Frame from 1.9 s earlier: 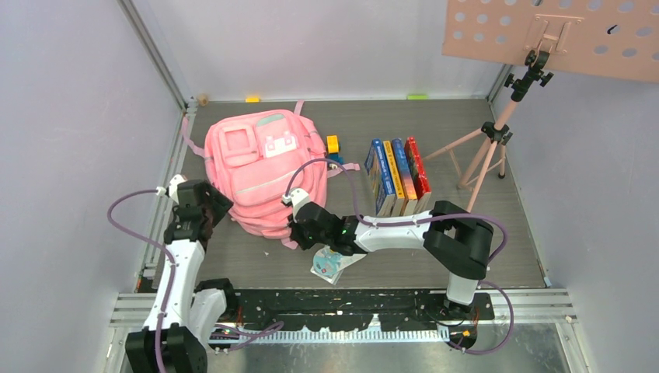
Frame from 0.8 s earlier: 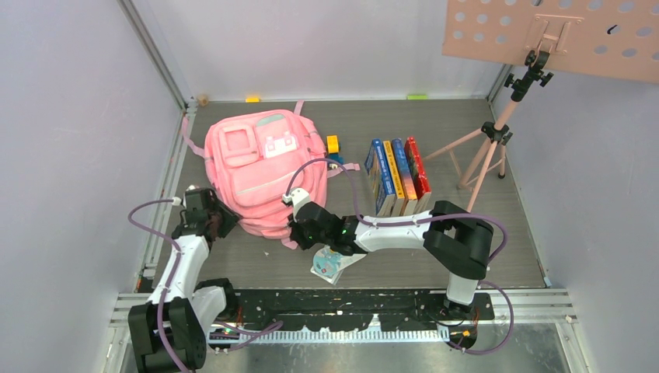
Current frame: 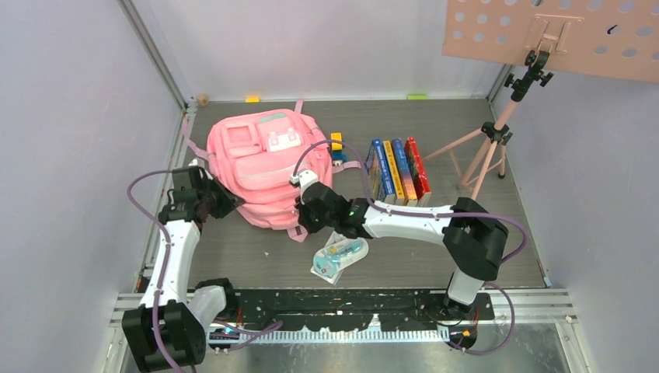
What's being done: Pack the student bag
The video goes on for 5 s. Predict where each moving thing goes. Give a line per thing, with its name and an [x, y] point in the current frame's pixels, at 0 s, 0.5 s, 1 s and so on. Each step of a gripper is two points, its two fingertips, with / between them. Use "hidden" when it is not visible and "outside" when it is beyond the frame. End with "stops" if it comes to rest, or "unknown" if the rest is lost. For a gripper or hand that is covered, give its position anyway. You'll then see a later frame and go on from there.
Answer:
robot's left gripper: [242, 201]/[242, 201] [249, 202]/[250, 202] [250, 202]/[251, 202] [250, 202]/[251, 202] [251, 202]/[251, 202] [251, 203]/[251, 202] [251, 203]/[252, 203] [252, 208]/[273, 200] [257, 224]/[273, 218] [263, 215]/[272, 213] [268, 210]/[273, 208]
robot's right gripper: [301, 221]/[301, 221] [297, 223]/[297, 223] [278, 224]/[279, 224] [263, 224]/[263, 224] [275, 221]/[288, 207] [285, 220]/[297, 202] [283, 214]/[291, 200] [288, 203]/[289, 203] [293, 198]/[293, 198] stops

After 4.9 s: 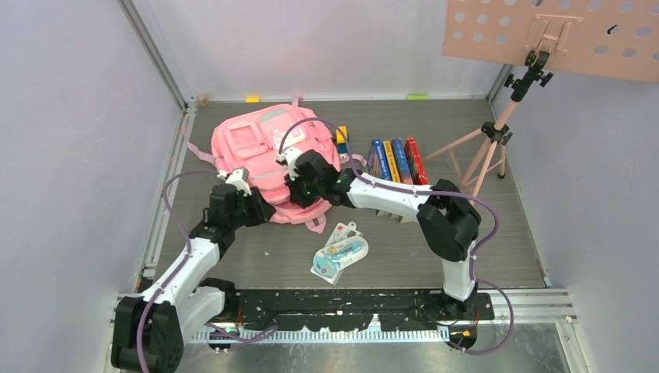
pink backpack: [276, 164] [276, 163] [277, 165] [275, 169] [274, 173] [278, 175] [281, 176] [285, 177] stops
robot's left gripper: [267, 210]/[273, 209] [269, 210]/[270, 210] [254, 209]/[255, 209] [235, 205]/[236, 204] [226, 197]/[227, 196] [225, 193]/[226, 192] [194, 187]/[217, 168] [254, 171]/[282, 176] [277, 178]/[299, 198] [273, 182]/[291, 199] [283, 190]/[284, 192]

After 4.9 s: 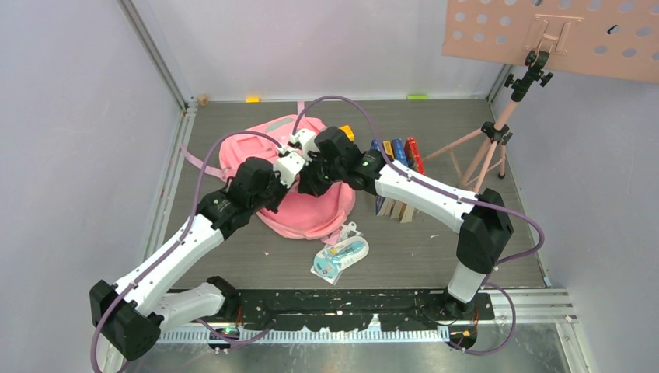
pink backpack: [287, 176] [288, 177] [282, 177] [275, 178] stops
robot's left gripper: [281, 189]/[285, 192] [284, 190]/[285, 191] [269, 181]/[270, 181] [258, 178]/[260, 178] stops
robot's right gripper: [300, 189]/[301, 189] [301, 189]/[307, 182] [333, 165]/[356, 156] [382, 169]/[399, 167] [377, 180]/[390, 178] [377, 181]/[390, 179] [379, 183]/[392, 180] [379, 184]/[391, 181] [375, 185]/[386, 182] stops

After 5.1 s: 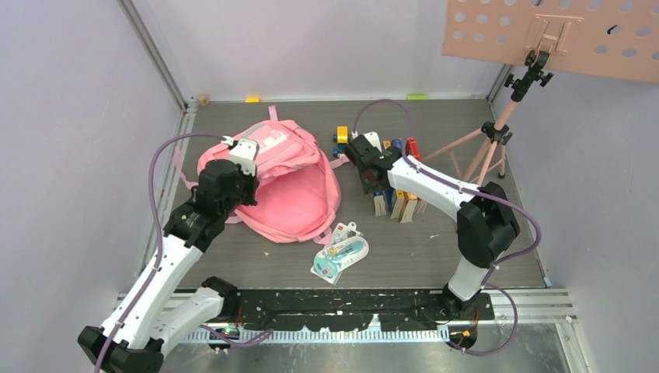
dark blue book with colourful cover: [376, 177] [355, 173] [312, 203] [287, 201] [280, 183] [275, 173] [272, 172] [271, 171] [270, 171] [261, 168] [261, 168]
robot's right gripper: [373, 188]/[381, 186] [366, 178]/[374, 177] [318, 222]/[325, 222] [287, 200]/[292, 202] [282, 180]/[286, 183] [283, 170]/[286, 175] [278, 173]/[282, 177] [273, 173]/[284, 180] [284, 177]/[294, 181] [266, 177]/[273, 179] [277, 187]/[293, 187]

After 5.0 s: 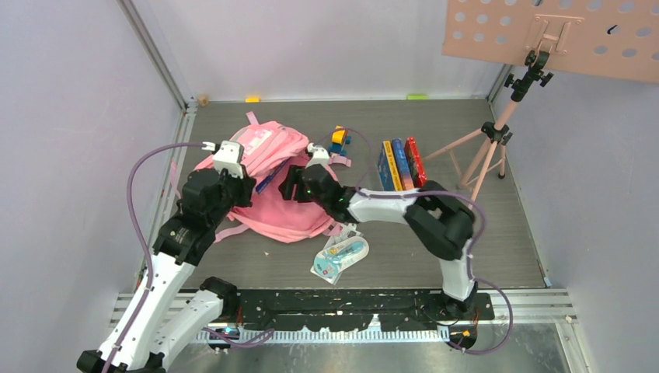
light blue book with yellow spine: [391, 177] [391, 177] [391, 177] [391, 177] [391, 177] [389, 179] [381, 180] [379, 180] [375, 181] [351, 184] [327, 188]
blue book with sunset cover: [404, 176] [404, 176] [404, 176] [404, 176] [404, 176] [403, 177] [396, 180] [394, 180] [392, 182] [386, 187] [381, 191]
robot's right gripper: [280, 187]/[297, 187] [347, 182]/[370, 178] [385, 182]/[405, 180] [382, 186]/[399, 182] [383, 184]/[400, 180] [379, 185]/[394, 181] [376, 187]/[390, 182] [377, 188]/[386, 184] [376, 187]/[383, 184] [358, 182]/[365, 181] [336, 190]/[342, 191]

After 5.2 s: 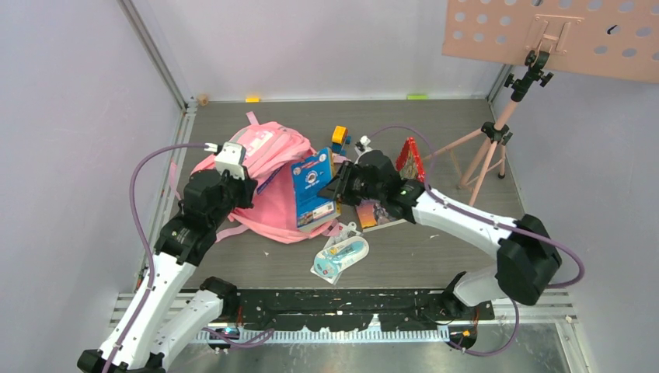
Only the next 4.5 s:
light blue book with yellow spine: [315, 190] [287, 180] [271, 175] [262, 170] [265, 171] [265, 171] [251, 168] stops
robot's right gripper: [319, 193]/[325, 196] [290, 178]/[294, 182] [275, 173]/[278, 176] [266, 167]/[269, 170] [273, 171]/[285, 177] [278, 172]/[284, 174] [259, 168]/[264, 169] [270, 184]/[285, 184] [325, 180]/[347, 176] [407, 169]/[435, 170]

